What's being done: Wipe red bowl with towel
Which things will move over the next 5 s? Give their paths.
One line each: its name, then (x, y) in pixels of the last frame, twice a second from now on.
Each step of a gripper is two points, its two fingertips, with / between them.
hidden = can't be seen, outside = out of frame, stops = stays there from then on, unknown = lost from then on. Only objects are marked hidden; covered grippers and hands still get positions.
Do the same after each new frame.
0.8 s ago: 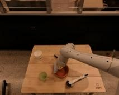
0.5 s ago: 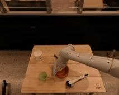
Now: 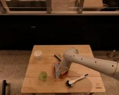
gray towel: (58, 71) (61, 69) (62, 68) (58, 67) (57, 68) (57, 71) (60, 73) (64, 71) (63, 69) (61, 68) (59, 70)
robot's right gripper: (61, 72)/(60, 72) (65, 72)/(64, 72) (66, 68)/(65, 68) (62, 67)/(62, 66) (58, 68)/(57, 68) (59, 73)/(58, 72) (64, 74)/(63, 73) (67, 72)/(66, 71) (66, 68)/(66, 67) (62, 66)/(61, 66) (60, 69)/(59, 68)

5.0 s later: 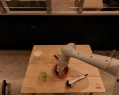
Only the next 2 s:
gray towel: (59, 70) (61, 71) (62, 71) (63, 70) (63, 69)
robot's right gripper: (60, 69)/(59, 68) (61, 71)/(60, 71) (65, 72)/(65, 71) (66, 69)/(66, 69) (64, 67)/(64, 67)

